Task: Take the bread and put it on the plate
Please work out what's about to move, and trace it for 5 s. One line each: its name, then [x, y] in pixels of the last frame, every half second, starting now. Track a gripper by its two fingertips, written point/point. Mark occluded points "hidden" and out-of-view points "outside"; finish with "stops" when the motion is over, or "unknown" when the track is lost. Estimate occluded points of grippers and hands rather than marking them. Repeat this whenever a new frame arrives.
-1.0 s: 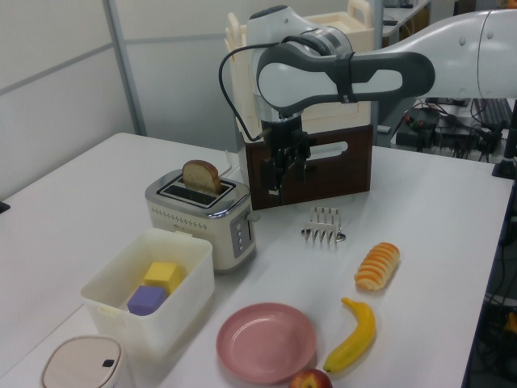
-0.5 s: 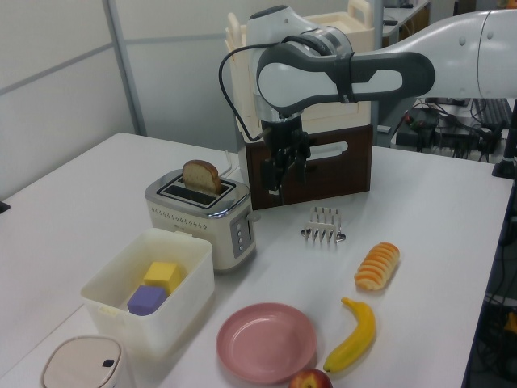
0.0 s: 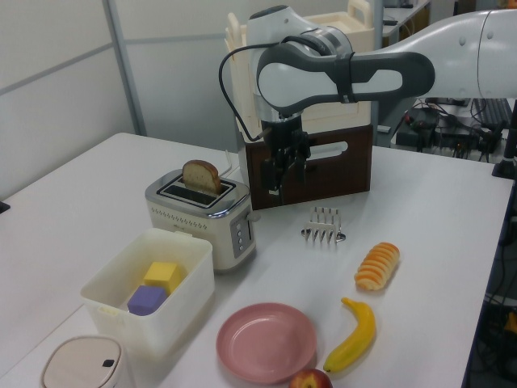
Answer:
slice of bread: [203, 188] [203, 188] [203, 188] [203, 188] [203, 188] [202, 183] [196, 149] [212, 147] [240, 217] [249, 279] [255, 323]
gripper: [299, 183]/[279, 203] [299, 182]/[278, 202] [283, 176]/[262, 195] [238, 160]/[211, 175] [226, 167]/[200, 182] [217, 170]/[202, 179] [206, 147]/[202, 148] [221, 112]/[218, 113] [248, 185]/[246, 186] [247, 246]/[244, 246] [249, 289]/[245, 290]

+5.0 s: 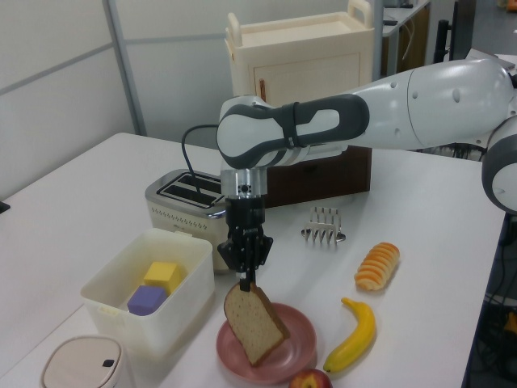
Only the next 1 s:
slice of bread: [255, 324] [265, 342] [266, 344]
gripper: [249, 290]/[245, 291] [272, 279]/[252, 292] [281, 215]/[259, 239]

